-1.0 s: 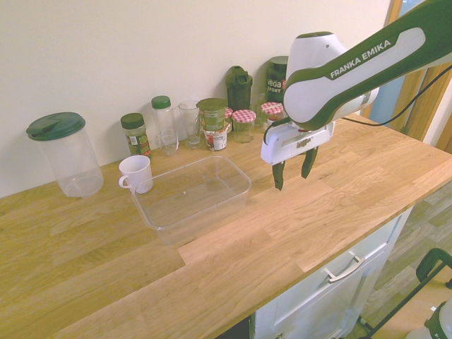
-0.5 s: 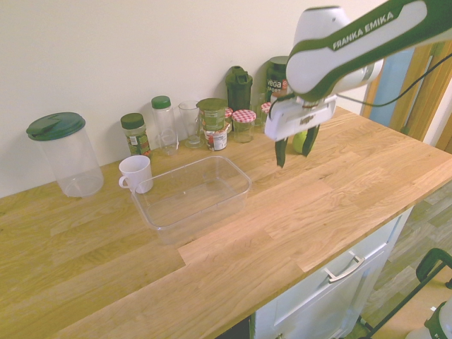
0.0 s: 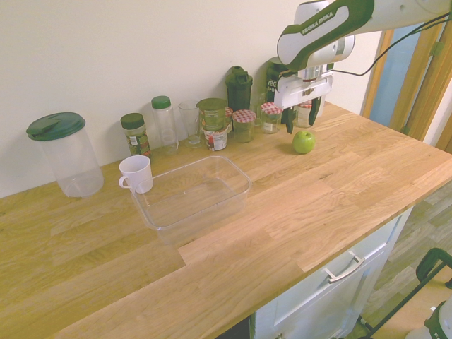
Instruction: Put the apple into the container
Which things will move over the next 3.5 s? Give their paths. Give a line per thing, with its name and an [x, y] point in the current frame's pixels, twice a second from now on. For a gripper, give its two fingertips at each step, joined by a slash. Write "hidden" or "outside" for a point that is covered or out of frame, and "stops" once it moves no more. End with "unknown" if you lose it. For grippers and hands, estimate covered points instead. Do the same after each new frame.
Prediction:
green apple: [304, 143] [304, 143] [303, 143] [295, 134] [260, 125] [214, 164] [200, 192] [199, 195]
robot gripper: [290, 133]/[311, 126] [294, 143]/[313, 135] [295, 149]/[313, 141] [286, 142]/[304, 134] [251, 135]/[272, 127] [203, 175]/[225, 164] [189, 204]/[212, 192] [188, 207]/[210, 194]

